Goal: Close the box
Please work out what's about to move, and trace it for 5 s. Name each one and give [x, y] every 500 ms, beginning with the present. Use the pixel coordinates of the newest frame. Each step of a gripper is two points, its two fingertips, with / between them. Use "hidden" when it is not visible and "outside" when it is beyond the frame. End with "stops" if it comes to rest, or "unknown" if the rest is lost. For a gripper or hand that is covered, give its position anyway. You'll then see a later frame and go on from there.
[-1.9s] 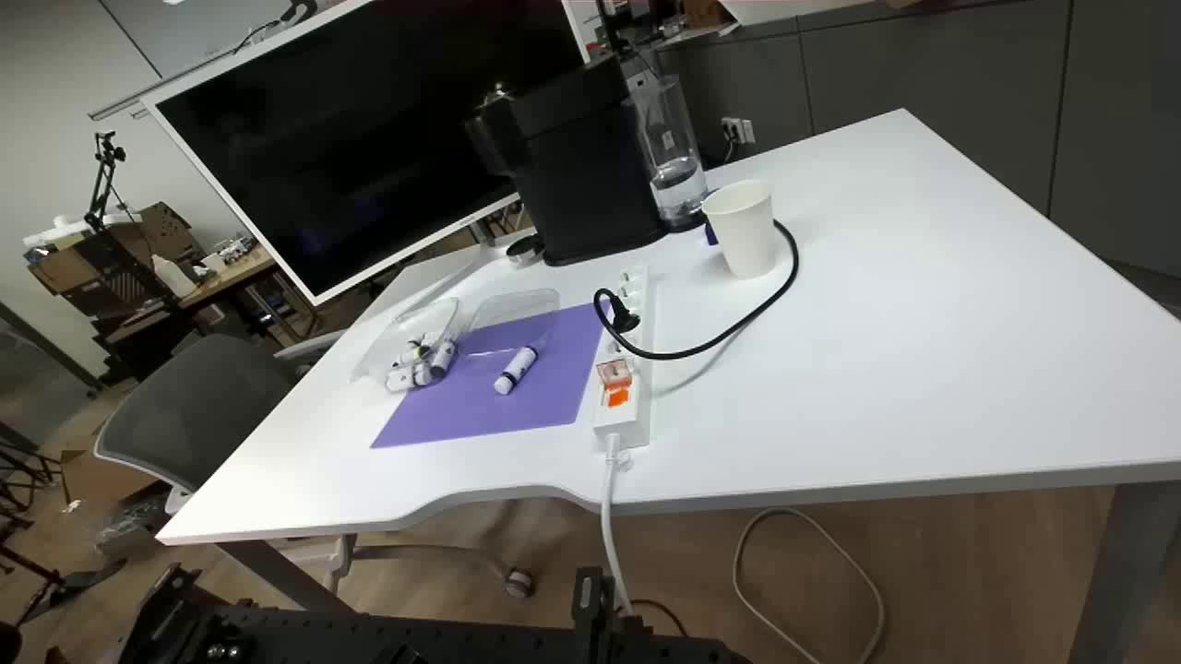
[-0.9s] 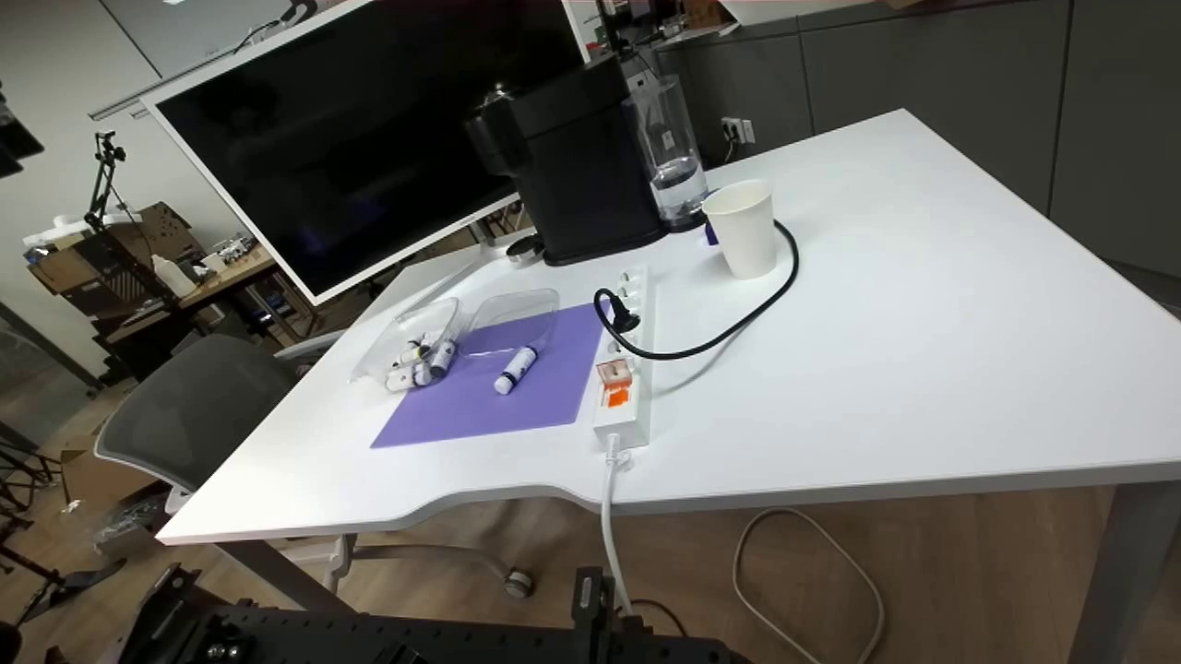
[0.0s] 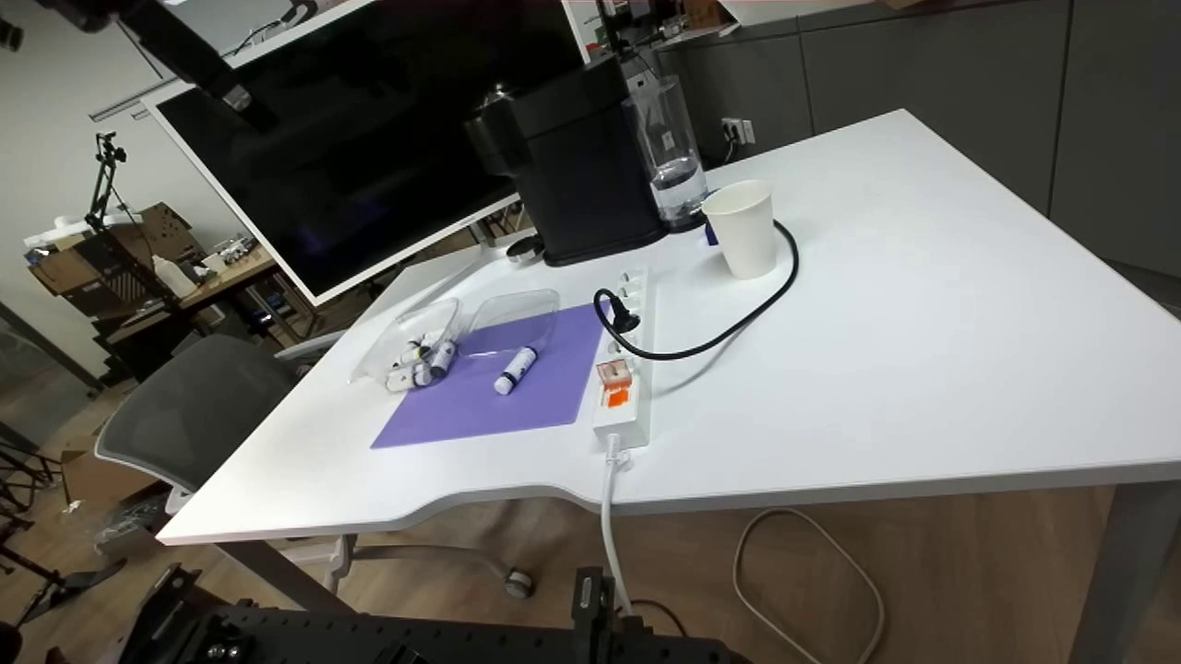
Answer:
gripper: [274, 125]/[262, 121] [364, 195]/[346, 165] [374, 216]/[355, 183] [427, 232]/[417, 186] [463, 266]/[467, 216] [472, 319]/[483, 273] [469, 337]/[479, 292] [479, 365]/[484, 320] [495, 362]/[492, 319] [509, 351]/[499, 310] [515, 325]/[501, 286]

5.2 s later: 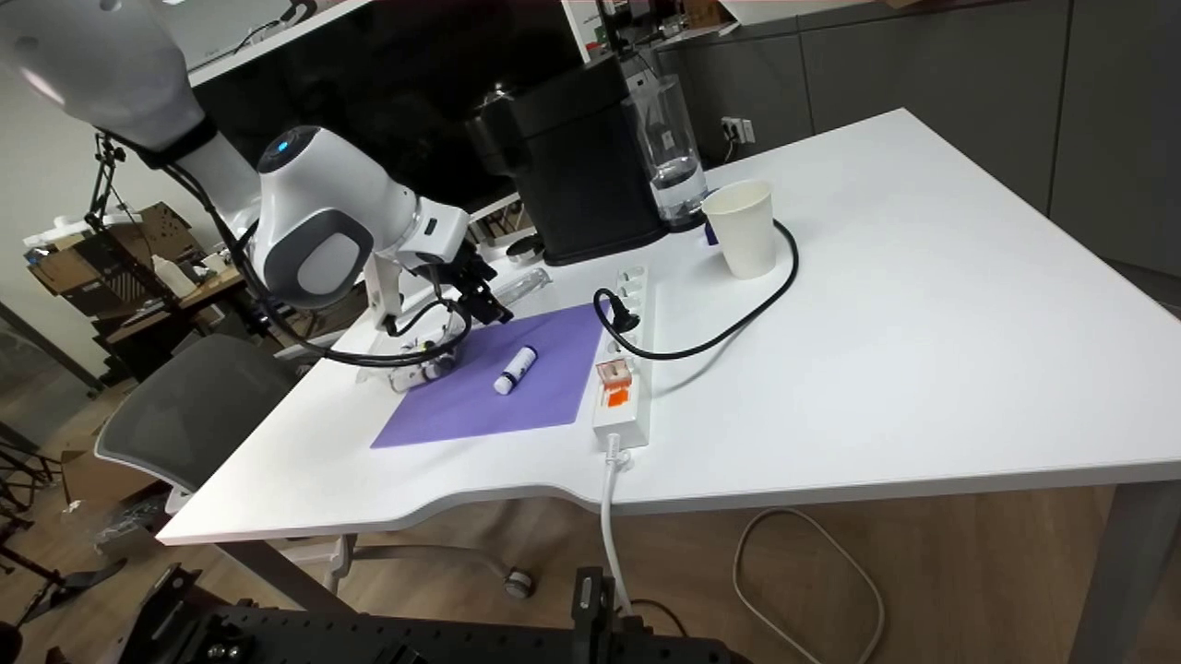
clear plastic box with hinged lid: [454, 325] [432, 314] [434, 316] [460, 328] stops
gripper: [510, 318]/[494, 280] [482, 295]/[459, 261] [462, 316]/[435, 286] [468, 364]/[440, 338] [486, 319]/[459, 290] [493, 305]/[469, 268] [504, 329]/[482, 288] [501, 332]/[479, 293] [517, 325]/[492, 287] [520, 332]/[497, 295] [517, 336]/[491, 302]

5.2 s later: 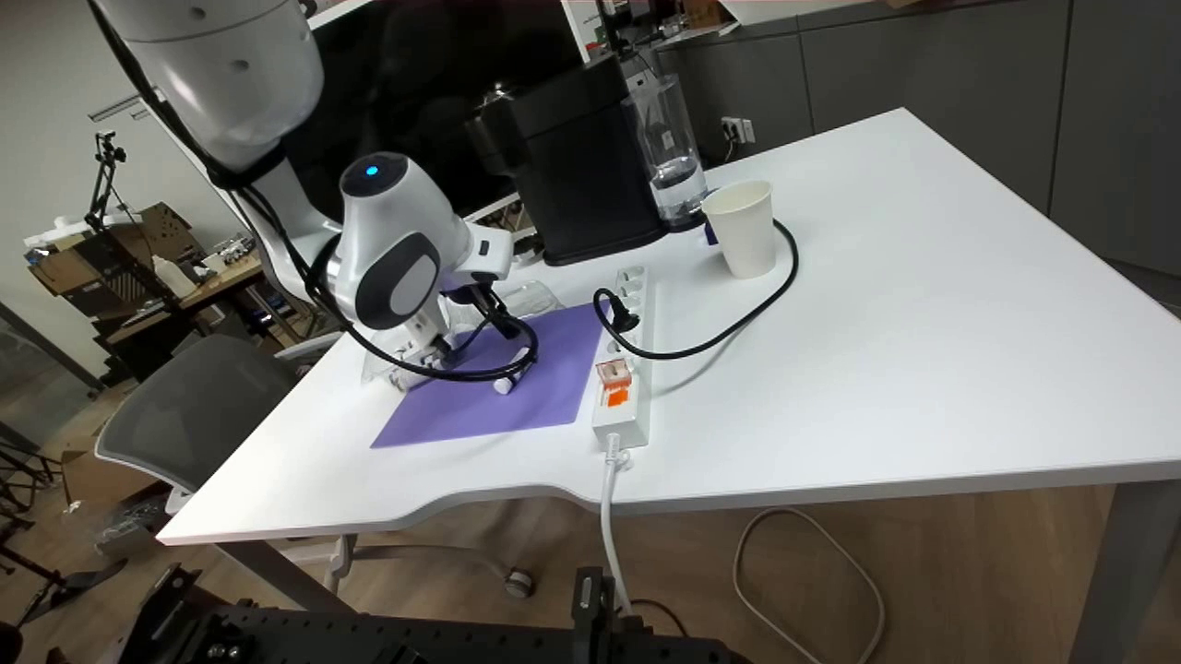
gripper: [517, 334]/[488, 301] [510, 319]/[478, 290] [497, 293]/[458, 270] [470, 308]/[423, 294] [461, 333]/[409, 328] [489, 300]/[441, 287] [513, 274]/[472, 250] [513, 312]/[480, 281] [509, 321]/[479, 288] [517, 323]/[489, 288] [519, 322]/[490, 289]

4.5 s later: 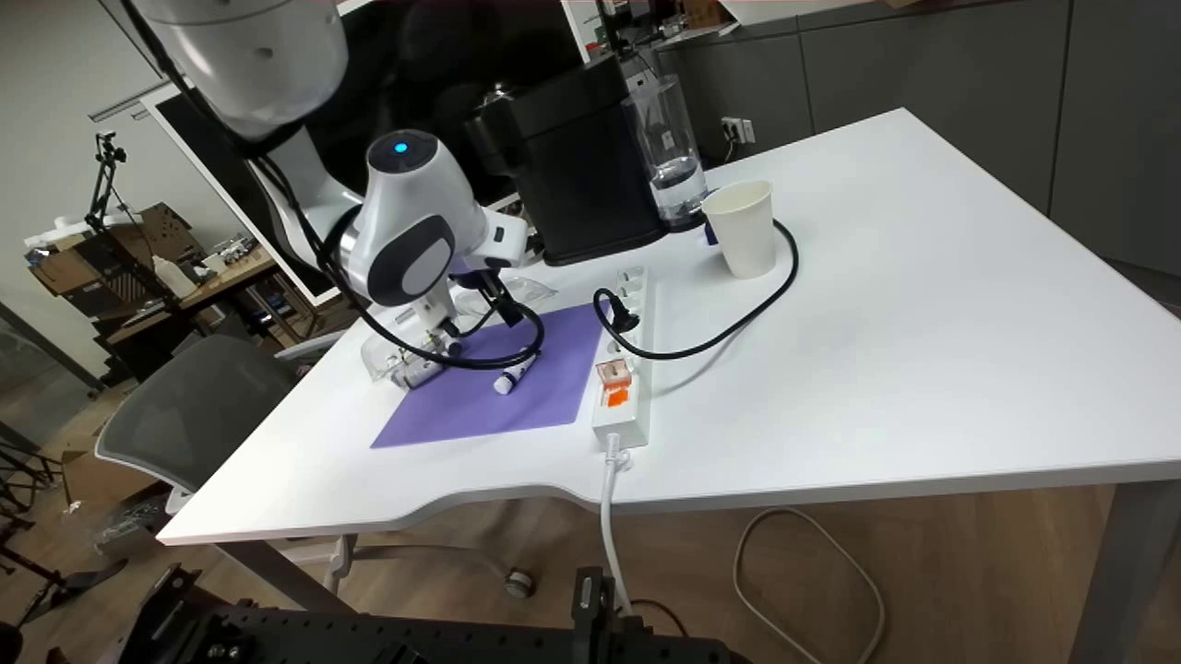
clear plastic box with hinged lid: [456, 325] [454, 323] [452, 321] [450, 319] [448, 315] [441, 313] [433, 311] [429, 309] [425, 308] stops
gripper: [517, 323]/[489, 288] [519, 322]/[489, 289] [506, 311]/[468, 284] [498, 303]/[453, 283] [495, 301]/[445, 288] [496, 288]/[444, 280] [493, 265]/[440, 258] [482, 262]/[428, 259] [476, 269]/[422, 271] [472, 266]/[420, 277] [468, 258]/[419, 276]

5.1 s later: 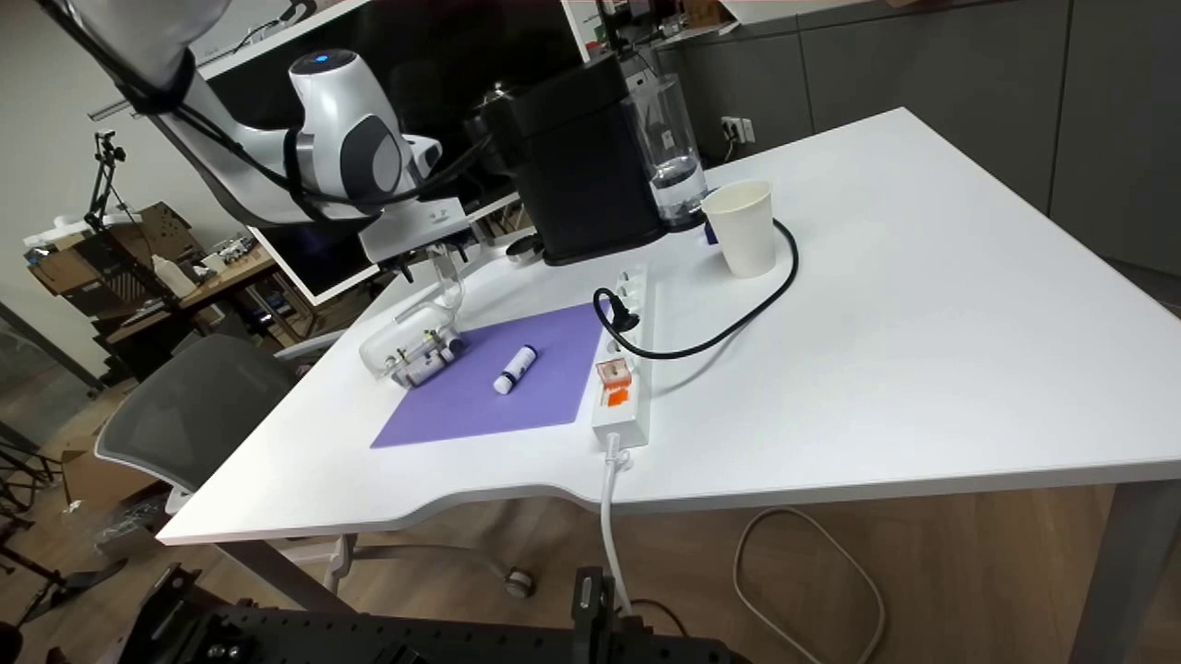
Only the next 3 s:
clear plastic box with hinged lid: [417, 310] [413, 318] [409, 332] [408, 342] stops
gripper: [465, 260]/[416, 279] [448, 272]/[400, 295] [436, 289]/[388, 315] [431, 303]/[384, 333] [432, 313]/[386, 345] [408, 330]/[360, 363] [359, 323]/[310, 358]

